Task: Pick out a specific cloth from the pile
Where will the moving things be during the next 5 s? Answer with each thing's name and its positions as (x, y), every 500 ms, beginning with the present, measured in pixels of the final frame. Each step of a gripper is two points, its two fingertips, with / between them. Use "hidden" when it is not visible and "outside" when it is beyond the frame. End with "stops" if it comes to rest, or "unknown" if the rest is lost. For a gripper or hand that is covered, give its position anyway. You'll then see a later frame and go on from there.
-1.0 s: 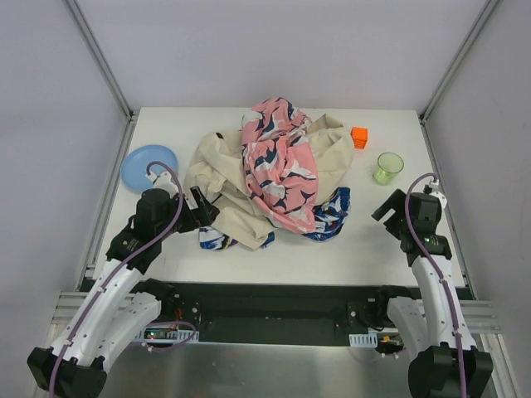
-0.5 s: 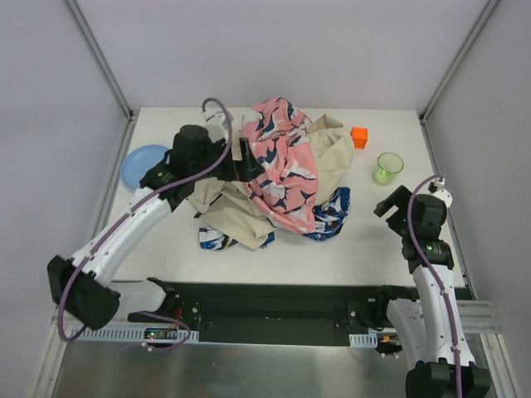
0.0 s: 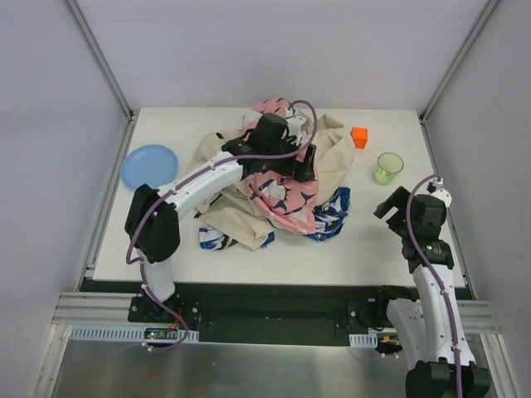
pink patterned cloth: (280, 164) (292, 166) (293, 166) (265, 161) (245, 162) (244, 164) (255, 159) (284, 161) stops
beige cloth: (262, 178) (264, 180) (263, 179) (251, 178) (243, 177) (242, 177) (247, 176) (263, 179) stops
red cloth: hidden hidden (314, 178) (309, 176) (302, 175) (301, 174) (322, 152) (388, 155) (477, 191) (407, 209) (413, 225)
left gripper: (313, 146)/(312, 178) (338, 162)/(327, 190) (329, 169)/(322, 181) (273, 154)/(268, 161) (248, 152)/(243, 159) (246, 154)/(241, 160) (267, 143)/(262, 150) (303, 144)/(298, 150) (298, 148)/(295, 157) (285, 121)/(300, 154) (259, 129)/(274, 161)
right gripper: (376, 215)/(388, 226) (375, 215)/(388, 226) (374, 215)/(388, 226) (360, 208)/(376, 219) (303, 173)/(309, 200) (292, 169)/(300, 180) (330, 136)/(335, 145) (419, 135)/(419, 145) (483, 160)/(487, 168) (420, 199)/(422, 206) (425, 215)/(428, 222)

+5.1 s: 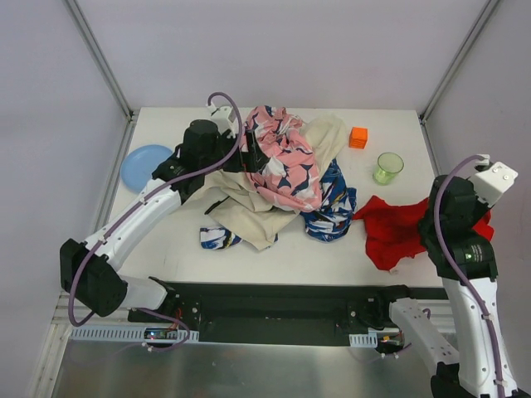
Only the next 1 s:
red cloth: (415, 230) (403, 237) (398, 237)
left gripper: (251, 131)/(266, 163) (235, 138)/(250, 170) (218, 145)/(234, 175)
right gripper: (426, 220)/(430, 226) (402, 226)/(408, 234) (401, 188)/(413, 199)

